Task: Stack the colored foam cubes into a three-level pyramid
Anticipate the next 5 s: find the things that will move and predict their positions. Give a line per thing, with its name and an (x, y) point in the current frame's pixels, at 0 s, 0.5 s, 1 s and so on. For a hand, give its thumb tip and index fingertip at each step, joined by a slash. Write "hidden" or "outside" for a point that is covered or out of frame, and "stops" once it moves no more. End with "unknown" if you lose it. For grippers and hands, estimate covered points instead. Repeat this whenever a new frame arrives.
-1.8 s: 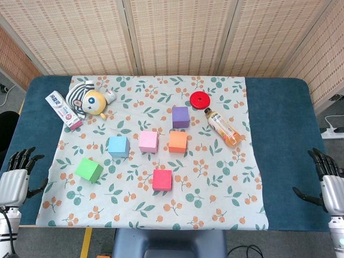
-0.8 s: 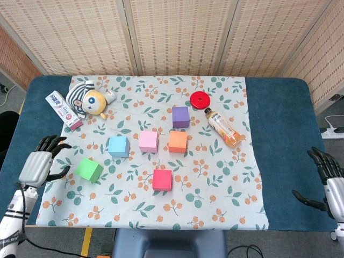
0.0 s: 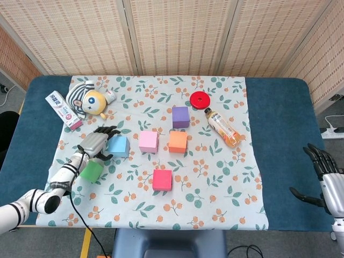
light blue foam cube: (119, 147) (119, 145) (126, 138) (130, 141) (133, 142) stops
left robot hand: (112, 156)/(120, 132) (115, 152)/(120, 133) (123, 145)/(127, 126) (127, 148)/(132, 129) (130, 149)/(135, 131) stops

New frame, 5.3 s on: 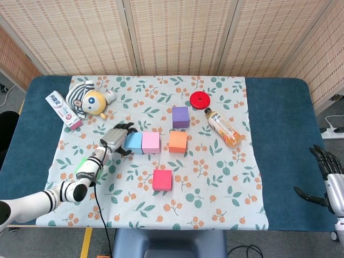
orange foam cube: (178, 142) (178, 142) (178, 142) (178, 142) (178, 142) (178, 142) (174, 142) (171, 142) (168, 143) stops
left robot hand: (131, 151)/(138, 131) (119, 148)/(124, 128) (96, 148)/(99, 129) (88, 157)/(92, 139) (86, 165)/(91, 146) (86, 166)/(91, 148) (85, 167)/(90, 149) stops
right robot hand: (295, 188)/(310, 148) (276, 182)/(285, 142) (237, 168)/(233, 131) (204, 158)/(195, 126) (185, 153)/(177, 127) (181, 152)/(175, 129) (177, 151)/(171, 130) (174, 152)/(167, 131) (171, 152)/(165, 131) stops

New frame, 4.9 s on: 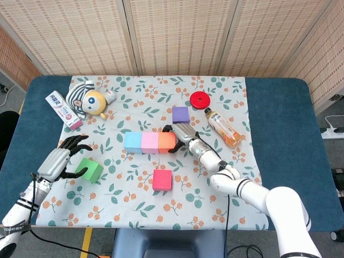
green foam cube: (89, 170) (89, 170) (89, 170) (89, 170) (89, 170) (89, 170) (89, 170) (89, 170) (89, 170) (96, 163) (108, 135)
left robot hand: (87, 168)/(92, 150) (87, 168)/(92, 150) (87, 168)/(92, 149) (88, 167)/(92, 148) (86, 167)/(91, 148) (84, 167)/(89, 148) (82, 172)/(88, 155) (78, 179)/(89, 156) (83, 180)/(95, 156) (91, 172)/(99, 152) (105, 145)/(108, 123)
right robot hand: (168, 152)/(163, 131) (169, 152)/(162, 127) (175, 150)/(166, 119) (185, 144)/(174, 112) (179, 145)/(168, 114) (175, 145)/(163, 115) (199, 141)/(189, 107) (244, 148)/(242, 109) (255, 160)/(256, 119) (257, 161)/(260, 121) (269, 167)/(275, 126)

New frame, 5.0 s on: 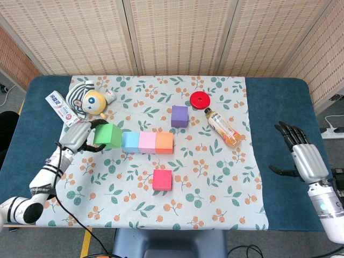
green foam cube: (108, 135) (128, 135) (135, 136) stops
left robot hand: (105, 145)/(108, 123) (126, 144)/(129, 122) (133, 145)/(136, 124) (135, 144)/(138, 123) (135, 144)/(138, 123) (136, 145)/(139, 124) (137, 145)/(139, 124) (137, 145)/(140, 123) (137, 146)/(140, 121) (130, 142)/(133, 114) (107, 144)/(109, 121)
right robot hand: (269, 167)/(275, 126) (275, 169)/(281, 128) (277, 169)/(283, 128) (278, 169)/(285, 128) (279, 169)/(286, 128) (279, 169)/(287, 128) (280, 169)/(287, 128) (280, 169)/(287, 128) (279, 169)/(286, 128) (270, 165)/(273, 125) (240, 148)/(238, 111)

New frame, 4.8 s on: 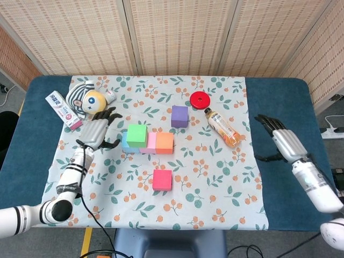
purple foam cube: (180, 117) (180, 117) (180, 117) (180, 117) (180, 118) (182, 123) (182, 133) (183, 133) (184, 131) (186, 128) (180, 130)
left robot hand: (119, 140)/(122, 117) (88, 148)/(89, 128) (77, 156)/(79, 137) (75, 161)/(78, 142) (77, 163)/(80, 144) (80, 165)/(83, 146) (81, 167)/(84, 147) (79, 168)/(82, 148) (77, 168)/(79, 149) (75, 168)/(77, 148) (72, 170)/(76, 150)
right robot hand: (255, 156)/(255, 118) (218, 136)/(212, 102) (195, 130)/(189, 101) (185, 130)/(179, 104) (186, 133)/(178, 109) (193, 142)/(181, 119) (205, 146)/(193, 119) (196, 143)/(184, 120) (191, 139)/(180, 119) (192, 135)/(184, 115) (185, 139)/(180, 117)

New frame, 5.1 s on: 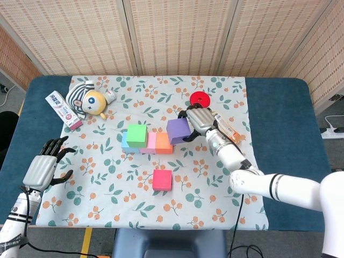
purple foam cube: (178, 131) (166, 134) (159, 135) (156, 136) (157, 135) (157, 135) (158, 135) (158, 135) (156, 135) stops
left robot hand: (72, 171)/(75, 151) (67, 170)/(70, 151) (66, 171)/(69, 152) (65, 173)/(68, 154) (65, 173)/(68, 154) (64, 174)/(67, 154) stops
right robot hand: (183, 139)/(178, 118) (170, 143)/(165, 121) (164, 143)/(160, 122) (161, 145)/(157, 123) (162, 144)/(157, 114) (163, 144)/(157, 120) (163, 144)/(158, 121) (162, 144)/(158, 122) (160, 144)/(157, 122) stops

